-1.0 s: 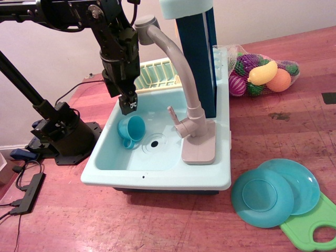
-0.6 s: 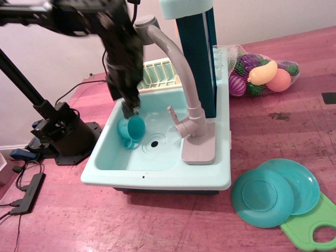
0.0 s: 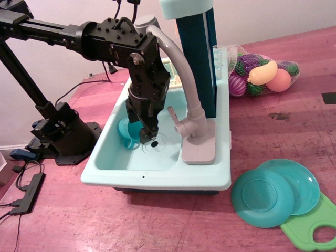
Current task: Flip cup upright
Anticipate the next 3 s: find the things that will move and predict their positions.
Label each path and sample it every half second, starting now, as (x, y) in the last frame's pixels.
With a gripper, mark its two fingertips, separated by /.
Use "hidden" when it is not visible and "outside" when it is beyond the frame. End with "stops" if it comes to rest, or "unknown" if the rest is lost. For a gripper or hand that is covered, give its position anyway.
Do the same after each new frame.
teal plastic cup: (131, 130) (133, 127) (140, 116) (147, 116) (158, 112) stops
black robot gripper: (144, 142)/(133, 122) (138, 146)/(128, 127) (131, 134)/(120, 119) (139, 133)/(127, 119) (144, 127)/(132, 114) (144, 108)/(130, 98) (145, 113)/(131, 102)

